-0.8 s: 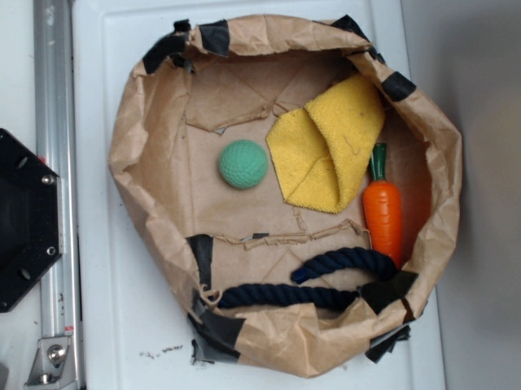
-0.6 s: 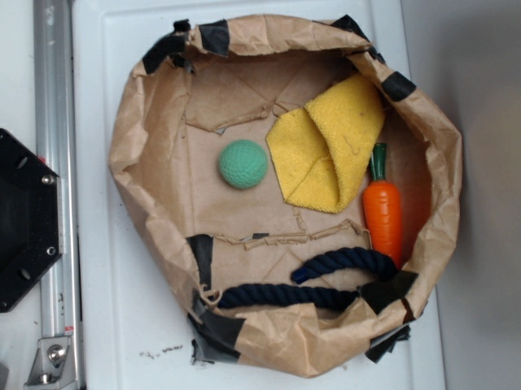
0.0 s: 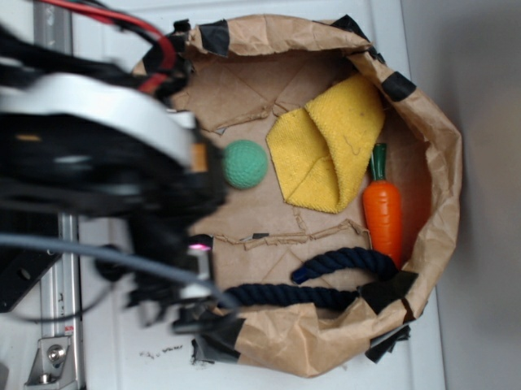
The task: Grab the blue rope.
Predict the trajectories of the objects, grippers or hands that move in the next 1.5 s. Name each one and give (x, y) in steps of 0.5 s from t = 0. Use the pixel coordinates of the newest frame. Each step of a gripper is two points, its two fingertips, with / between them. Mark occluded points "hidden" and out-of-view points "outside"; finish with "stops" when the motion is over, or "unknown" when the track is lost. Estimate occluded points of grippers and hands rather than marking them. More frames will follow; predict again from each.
brown paper bag: (285, 195) (294, 192) (296, 198) (290, 211)
green ball: (243, 163) (249, 163) (250, 168) (249, 182)
yellow cloth: (327, 146) (327, 146) (328, 151) (325, 163)
black robot gripper: (191, 146)/(187, 215) (361, 187)/(350, 242) (395, 200)/(385, 253) (376, 237)/(368, 286)

